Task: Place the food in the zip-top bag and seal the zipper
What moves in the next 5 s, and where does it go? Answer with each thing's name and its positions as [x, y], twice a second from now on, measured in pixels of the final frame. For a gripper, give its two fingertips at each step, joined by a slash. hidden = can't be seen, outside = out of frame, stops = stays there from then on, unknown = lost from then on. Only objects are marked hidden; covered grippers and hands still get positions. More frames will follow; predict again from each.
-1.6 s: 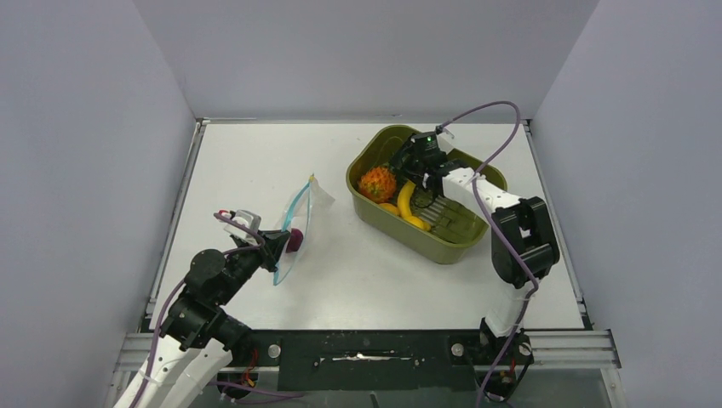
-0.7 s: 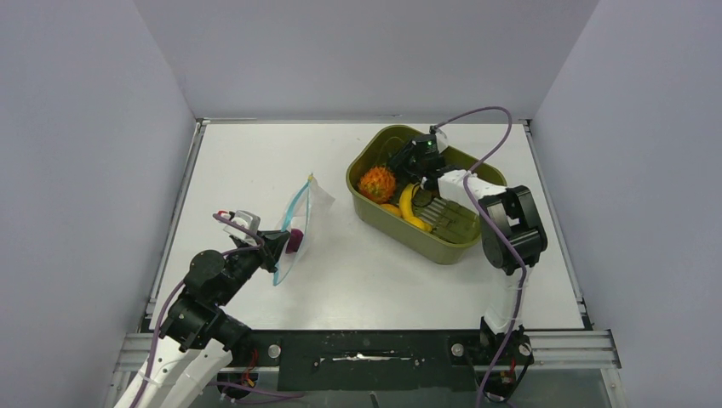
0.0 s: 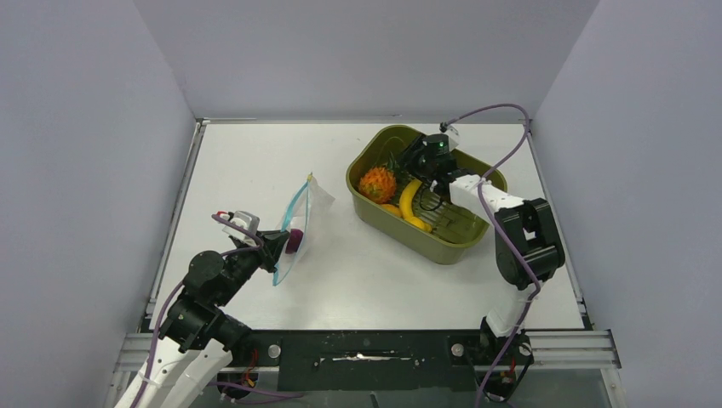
toy pineapple: [382, 180] [382, 180] [383, 180] [383, 179] [386, 177] [404, 169] [426, 159] [392, 157] [347, 163] [342, 198] [339, 217]
clear zip-top bag with blue zipper: [302, 227] [302, 227] [302, 227] [302, 227] [302, 226] [309, 226] [311, 226] [320, 225] [323, 225] [318, 233] [315, 238]
dark purple fruit: [293, 240] [293, 240] [293, 240] [293, 240] [294, 241] [299, 245] [304, 250] [312, 249] [315, 249] [311, 249] [309, 249]
robot's left gripper: [286, 231]/[288, 232] [286, 230]/[288, 232] [286, 230]/[288, 232] [286, 231]/[288, 232] [285, 230]/[288, 231] [292, 224]/[296, 226] [296, 220]/[299, 221] [302, 214]/[305, 215] [313, 218]/[315, 219] [311, 217]/[313, 218] [307, 214]/[309, 214]
robot's right gripper: [397, 158]/[410, 167] [390, 160]/[408, 176] [389, 154]/[403, 168] [396, 160]/[398, 162] [403, 155]/[405, 157] [420, 142]/[422, 143] [436, 130]/[440, 130] [404, 128]/[407, 127] [354, 132]/[357, 131] [336, 163]/[339, 161] [347, 193]/[349, 191]

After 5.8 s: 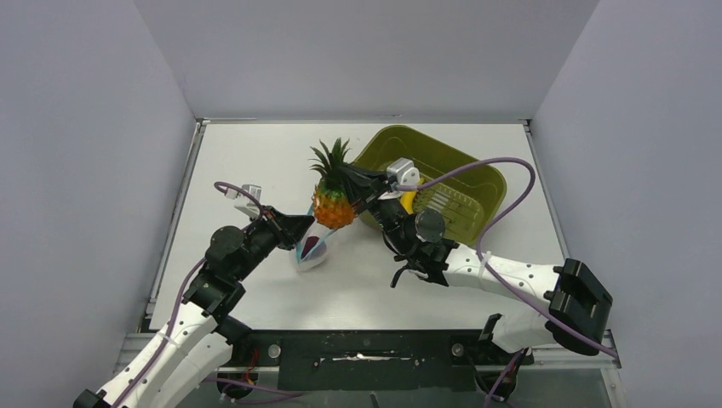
toy pineapple: [333, 193] [334, 216] [335, 196] [335, 182] [329, 188] [323, 195] [318, 203] [314, 216] [314, 217] [308, 227] [309, 226]
clear zip-top bag with blue zipper: [317, 233] [306, 239] [308, 238] [309, 237] [307, 239] [306, 241] [294, 247] [275, 250] [282, 239] stops
dark purple fruit: [314, 248] [293, 259] [298, 254] [303, 251] [304, 252] [305, 253] [289, 263] [262, 266] [269, 255] [262, 254] [274, 250]
robot's left gripper: [311, 216]/[312, 216] [304, 216]/[306, 216] [304, 217]/[305, 216] [308, 220]/[309, 219] [298, 215]/[300, 215] [296, 216]/[297, 215] [295, 214]/[296, 213] [288, 214]/[289, 213] stops
robot's right gripper: [337, 165]/[340, 163] [342, 194]/[345, 192] [346, 183]/[350, 181] [348, 159]/[352, 158] [342, 193]/[345, 191] [341, 193]/[344, 191] [331, 171]/[335, 170] [324, 197]/[327, 196] [332, 188]/[335, 187] [317, 212]/[320, 210] [318, 231]/[320, 228]

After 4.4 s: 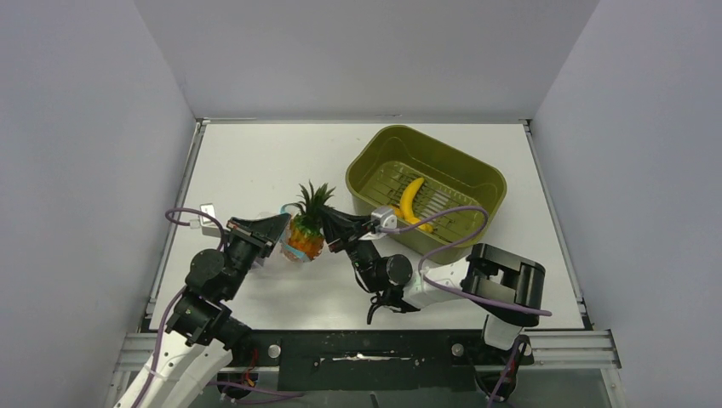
toy pineapple: [308, 228] [309, 227] [309, 225] [310, 224] [302, 216] [296, 230] [290, 247] [302, 244] [314, 232] [314, 220] [310, 210]
clear zip-top bag with blue zipper: [282, 239] [285, 242] [287, 245] [290, 248] [288, 252] [276, 258] [263, 267] [272, 258] [283, 245] [281, 232] [277, 223]
dark purple fruit: [261, 255] [272, 251] [284, 247] [295, 244] [293, 243] [279, 249] [263, 256] [271, 251] [281, 240] [281, 225] [277, 214]
robot's left gripper: [286, 214]/[287, 213] [290, 215]/[290, 214] [293, 213]/[294, 212] [284, 222]/[288, 219] [280, 222]/[282, 221] [272, 227]/[274, 226] [268, 231]/[270, 229] [286, 225]/[287, 224] [294, 210]/[295, 209] [291, 190]/[292, 189] [286, 182]/[287, 181]
robot's right gripper: [318, 206]/[321, 205] [315, 233]/[317, 230] [337, 207]/[340, 204] [316, 207]/[319, 205] [306, 195]/[310, 193] [308, 205]/[311, 204] [303, 226]/[316, 219] [328, 211]/[346, 202] [354, 226]/[372, 225] [342, 253]/[354, 239] [333, 256]/[337, 240]

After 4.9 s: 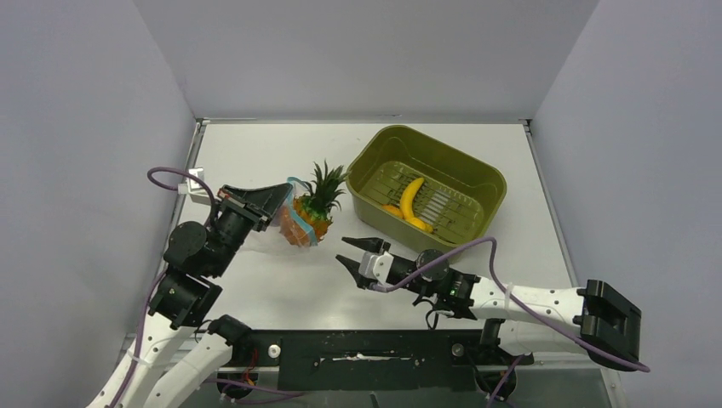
toy pineapple: [310, 211] [308, 209] [304, 208] [300, 208] [300, 207] [306, 206] [332, 209] [356, 226] [360, 234] stops
clear zip-top bag with blue zipper: [278, 223] [273, 223] [269, 222] [266, 222] [266, 223] [266, 228] [287, 251] [315, 267] [310, 259] [289, 235] [261, 220]
dark purple fruit: [278, 214] [274, 214] [270, 214] [268, 214] [267, 215] [265, 219] [290, 252] [316, 273] [311, 261] [288, 232] [256, 216]
robot's left gripper: [288, 184]/[289, 183] [282, 181]/[282, 180] [280, 180]/[280, 179] [279, 180]/[279, 179] [278, 180]/[279, 179] [277, 180]/[277, 179] [292, 197]/[293, 197] [313, 220]/[315, 220] [307, 219]/[309, 220] [280, 208]/[282, 209] [207, 200]/[211, 199]
robot's right gripper: [336, 254]/[341, 238] [322, 254]/[326, 239] [308, 242]/[312, 232] [303, 241]/[306, 234] [299, 248]/[303, 239] [299, 239]/[300, 237] [325, 242]/[326, 239] [367, 263]/[366, 261] [364, 268]/[363, 260] [345, 217]/[362, 194] [330, 221]/[350, 203]

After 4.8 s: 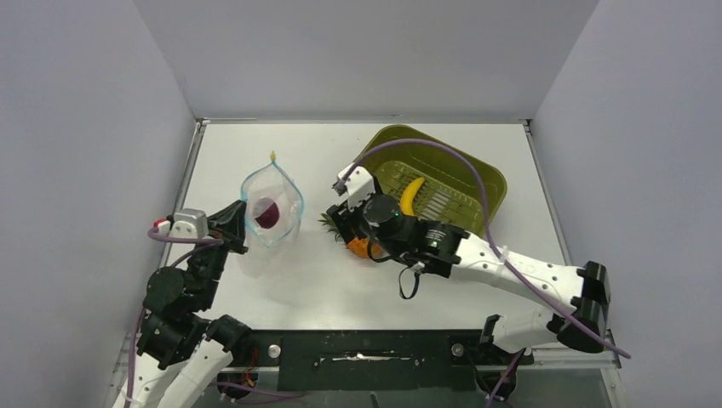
toy pineapple: [358, 237] [358, 237] [358, 237] [358, 237] [360, 238] [385, 216] [389, 195] [346, 192] [324, 199] [313, 207] [312, 216]
clear zip-top bag with blue zipper: [270, 219] [244, 224] [219, 229] [214, 233] [234, 232] [290, 238] [326, 241] [313, 245] [308, 251] [304, 254] [302, 257]
dark purple fruit: [265, 213] [239, 222] [213, 230] [208, 235] [229, 232] [288, 238] [328, 240] [314, 240] stops
robot's left gripper: [240, 200]/[243, 200] [176, 203]/[179, 202] [169, 210]/[172, 209] [173, 214]/[176, 213] [204, 214]/[207, 215] [270, 214]/[272, 214] [314, 212]/[315, 213] [302, 218]/[303, 219] [294, 225]/[296, 225] stops
robot's right gripper: [335, 215]/[357, 197] [329, 228]/[348, 210] [326, 239]/[342, 219] [334, 230]/[341, 221] [332, 227]/[337, 221] [359, 185]/[367, 180] [378, 153]/[386, 149] [333, 163]/[340, 157] [309, 175]/[316, 169] [303, 180]/[311, 176] [306, 190]/[314, 186]

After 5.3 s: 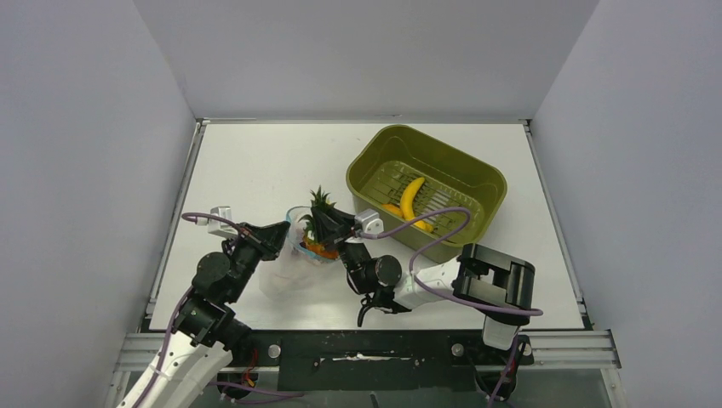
toy pineapple: [320, 230] [307, 223] [305, 227] [305, 233] [306, 235] [306, 231] [306, 227] [301, 224] [300, 222] [299, 220] [296, 216]
clear zip-top bag with blue zipper: [294, 254] [290, 253] [288, 252] [286, 251] [282, 247] [282, 243] [282, 239] [278, 235] [275, 234] stops
dark purple fruit: [310, 242] [304, 241] [296, 243] [288, 244] [280, 242] [278, 238] [277, 235] [271, 232] stops
robot's left gripper: [285, 222]/[287, 221] [286, 223]/[288, 222] [283, 226]/[284, 225] [279, 227]/[280, 226] [288, 216]/[289, 215] [288, 212]/[289, 211] [286, 208]/[286, 207] [281, 201]/[281, 201] [277, 198]/[277, 197] stops
robot's right gripper: [313, 206]/[321, 202] [300, 198]/[308, 193] [292, 217]/[303, 207] [287, 227]/[308, 209] [303, 220]/[318, 206] [314, 213]/[335, 198] [339, 219]/[352, 213] [337, 235]/[345, 234] [325, 237]/[330, 238] [321, 235]/[326, 238] [314, 241]/[317, 243]

